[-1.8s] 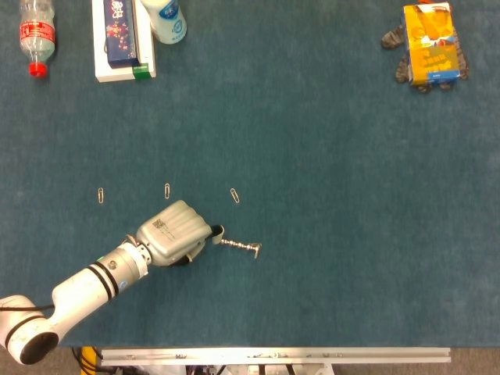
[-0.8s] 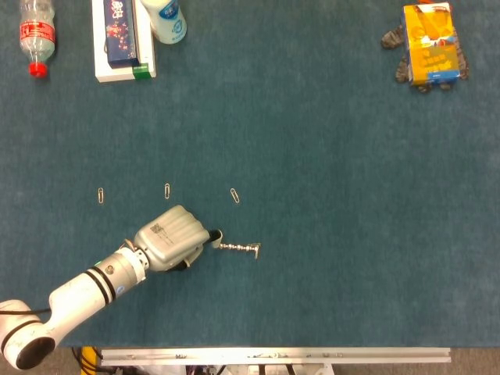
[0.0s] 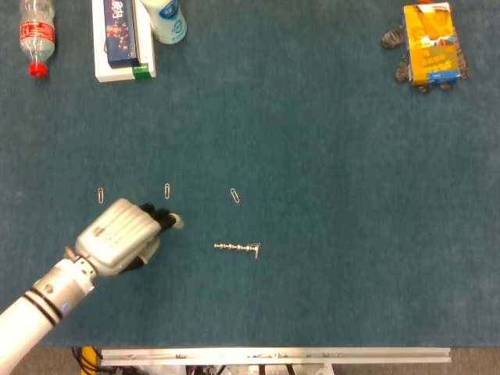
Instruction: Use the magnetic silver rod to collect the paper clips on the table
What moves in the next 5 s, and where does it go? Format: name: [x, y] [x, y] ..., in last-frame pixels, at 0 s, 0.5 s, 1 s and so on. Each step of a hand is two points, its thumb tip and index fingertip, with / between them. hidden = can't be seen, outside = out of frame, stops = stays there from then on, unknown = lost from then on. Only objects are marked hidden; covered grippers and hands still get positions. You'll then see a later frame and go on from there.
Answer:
five-fingered robot hand: [158, 240]/[180, 227] [145, 257]/[160, 238] [166, 270]/[179, 249] [180, 262]/[190, 243] [186, 255]/[194, 236] [191, 255]/[198, 237] [195, 258]/[201, 242] [202, 256]/[207, 240] [207, 255]/[213, 240] [214, 256]/[219, 241] [217, 257]/[223, 242]

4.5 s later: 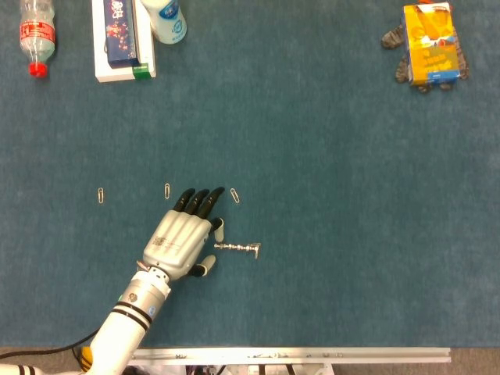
five-fingered robot hand: [214, 256]/[220, 241] [217, 257]/[223, 242] [220, 259]/[227, 241] [221, 256]/[227, 240] [222, 255]/[227, 240] stops

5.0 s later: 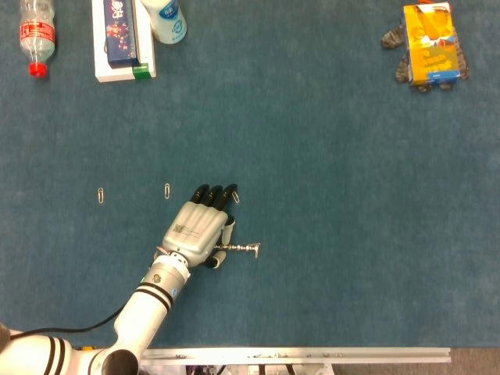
silver beaded magnetic rod: [236, 247] [236, 247] [235, 248] [235, 249] [232, 249] [228, 248] [223, 241] [216, 221] [214, 210] [217, 206] [220, 202]
silver paper clip: [257, 252] [257, 252] [257, 253] [256, 254] [252, 253] [247, 252] [241, 243] [232, 222] [228, 211] [229, 207] [231, 203]
five-fingered robot hand: [224, 252]/[225, 245] [222, 252]/[224, 244] [222, 252]/[224, 244] [223, 252]/[223, 246] [220, 252]/[220, 246] [216, 250]/[216, 245] [212, 244]/[212, 238] [206, 225]/[206, 219] [205, 214]/[205, 208] [210, 210]/[210, 204] [214, 206]/[214, 201]

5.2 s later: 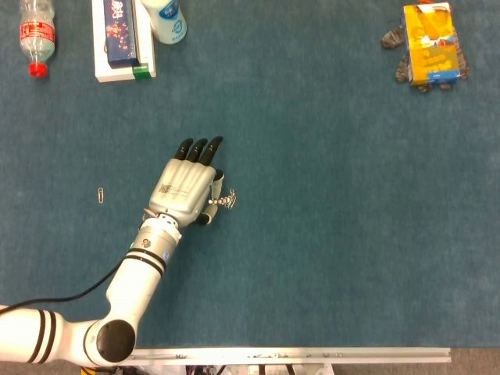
silver beaded magnetic rod: [221, 201] [224, 202] [194, 193] [165, 191] [161, 197] [154, 197] [152, 198] [151, 197] [152, 197] [155, 196] [129, 186]
silver paper clip: [234, 196] [236, 195] [207, 185] [178, 182] [173, 189] [165, 189] [163, 190] [161, 190] [162, 190] [165, 188] [140, 177]
silver paper clip: hidden hidden hidden [167, 191] [167, 191] [167, 191] [167, 191] [167, 191] [167, 191] [161, 190] [135, 179]
silver paper clip: [232, 202] [234, 202] [205, 192] [176, 189] [172, 196] [165, 197] [163, 197] [161, 197] [162, 197] [165, 195] [140, 185]
five-fingered robot hand: [216, 205]/[215, 199] [218, 205]/[218, 200] [188, 198]/[187, 192] [159, 195]/[158, 190] [156, 201]/[155, 196] [149, 201]/[148, 195] [147, 202]/[146, 196] [145, 202]/[145, 196] [145, 202]/[145, 196] [150, 200]/[149, 195] [124, 192]/[122, 186]

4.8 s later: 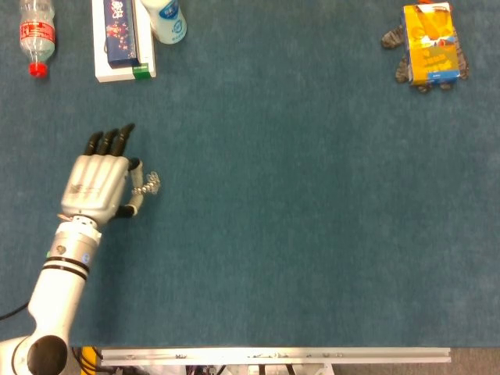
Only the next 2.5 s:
silver beaded magnetic rod: [145, 188] [97, 182] [73, 191] [62, 198] [66, 200] [66, 200]
silver paper clip: [156, 180] [109, 172] [87, 187] [76, 203] [80, 213] [80, 213]
silver paper clip: [152, 181] [103, 174] [82, 189] [72, 204] [77, 213] [77, 213]
silver paper clip: [155, 187] [109, 179] [86, 195] [76, 208] [80, 214] [80, 214]
five-fingered robot hand: [140, 194]/[138, 188] [92, 188]/[90, 182] [65, 195]/[63, 185] [41, 199]/[37, 171] [30, 199]/[22, 147] outside

